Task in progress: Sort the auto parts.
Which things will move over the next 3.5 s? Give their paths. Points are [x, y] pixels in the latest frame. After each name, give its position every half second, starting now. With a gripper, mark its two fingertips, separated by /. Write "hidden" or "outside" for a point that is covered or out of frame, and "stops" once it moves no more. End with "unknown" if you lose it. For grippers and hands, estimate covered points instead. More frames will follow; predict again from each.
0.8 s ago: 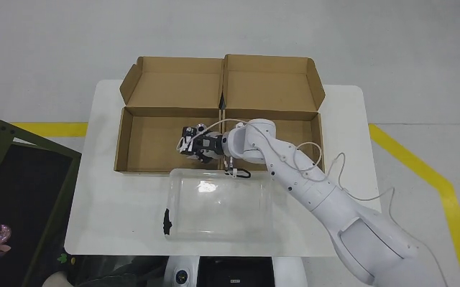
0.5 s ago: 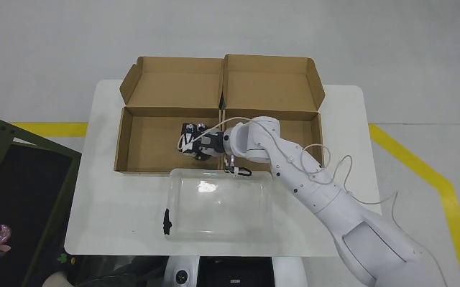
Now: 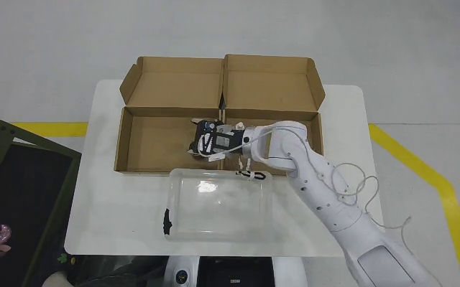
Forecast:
robot's right gripper: [189, 153]/[195, 121] [218, 157]/[231, 120] [256, 167]/[281, 122] [281, 170]/[315, 131] [302, 167]/[340, 135] [309, 164]/[349, 136] stops

